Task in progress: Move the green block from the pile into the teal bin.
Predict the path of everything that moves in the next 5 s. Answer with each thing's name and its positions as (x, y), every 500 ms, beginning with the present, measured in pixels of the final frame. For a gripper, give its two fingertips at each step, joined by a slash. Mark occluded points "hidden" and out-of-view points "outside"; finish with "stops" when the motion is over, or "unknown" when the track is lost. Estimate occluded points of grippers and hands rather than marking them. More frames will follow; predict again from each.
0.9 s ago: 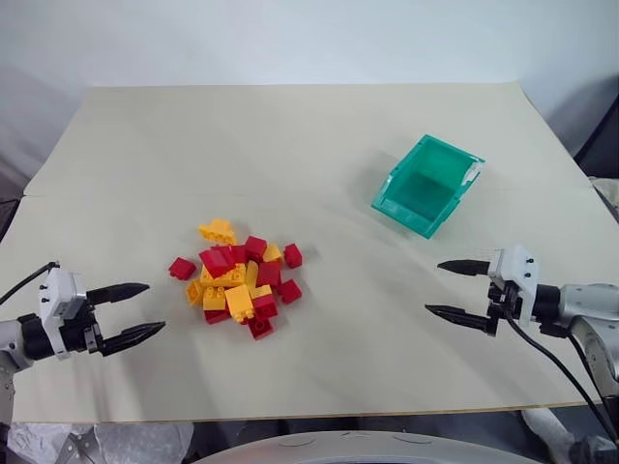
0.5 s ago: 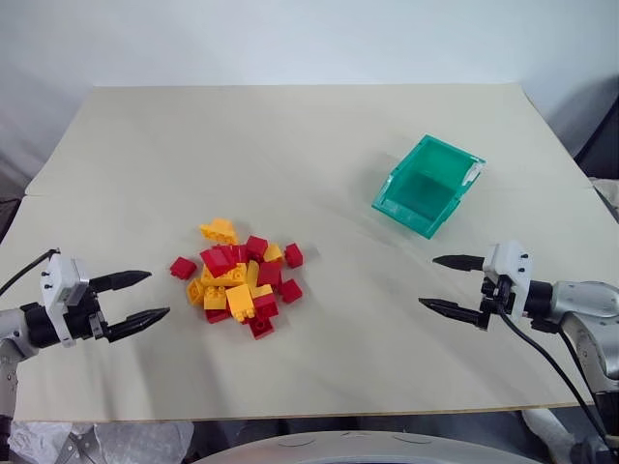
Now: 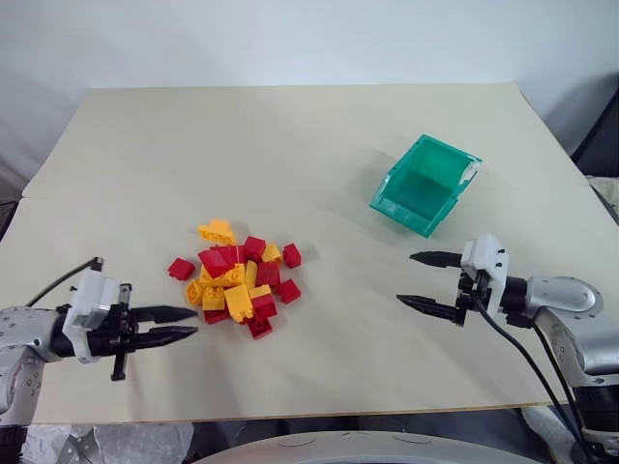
green block: hidden hidden (230, 270) (232, 272) (234, 270) (232, 271) (231, 271) (229, 271) (221, 275) (213, 279) (214, 276)
pile of red and yellow blocks: (237, 277) (241, 271) (242, 264) (241, 266) (243, 265) (241, 266) (240, 266) (237, 267) (229, 271) (221, 275) (222, 273)
left gripper: (197, 313)/(199, 329) (214, 268)/(214, 276) (216, 245)/(217, 248) (185, 259)/(193, 273) (159, 251)/(182, 289) (220, 242)/(231, 280) (233, 251)/(234, 293) (231, 242)/(239, 281) (232, 249)/(228, 287) (226, 257)/(217, 296) (217, 260)/(215, 293)
right gripper: (409, 256)/(396, 296) (406, 257)/(391, 296) (404, 256)/(387, 294) (398, 249)/(382, 287) (387, 247)/(372, 285) (387, 254)/(372, 292) (392, 253)/(374, 290) (391, 247)/(372, 284) stops

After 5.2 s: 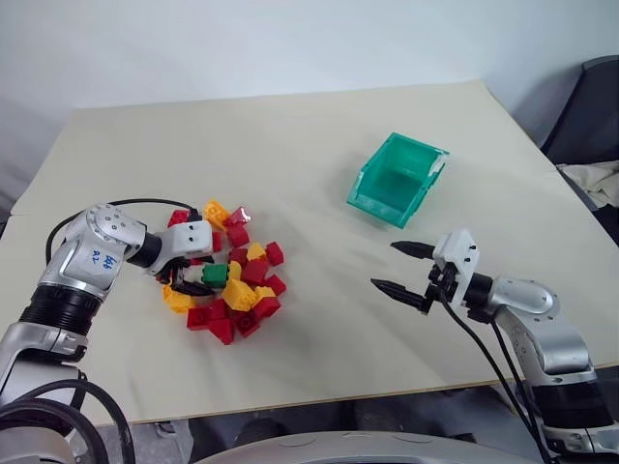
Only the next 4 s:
green block: (215, 275) (263, 249) (344, 253) (360, 272) (373, 283) (377, 266) (380, 249) (398, 205) (422, 174)
pile of red and yellow blocks: (222, 273) (233, 271) (246, 267) (244, 267) (242, 268) (241, 267) (240, 266) (238, 267) (229, 271)
left gripper: (214, 261)/(215, 292) (258, 242)/(261, 264) (339, 248)/(339, 270) (310, 234)/(310, 265) (283, 224)/(284, 263) (265, 225)/(270, 267) (248, 227)/(256, 272) (239, 216)/(252, 261) (247, 193)/(266, 234)
right gripper: (390, 245)/(369, 280) (407, 245)/(385, 279) (442, 244)/(417, 276) (473, 254)/(443, 287) (489, 260)/(458, 292) (451, 251)/(424, 275) (413, 242)/(391, 258) (405, 203)/(384, 213) (422, 163)/(398, 174)

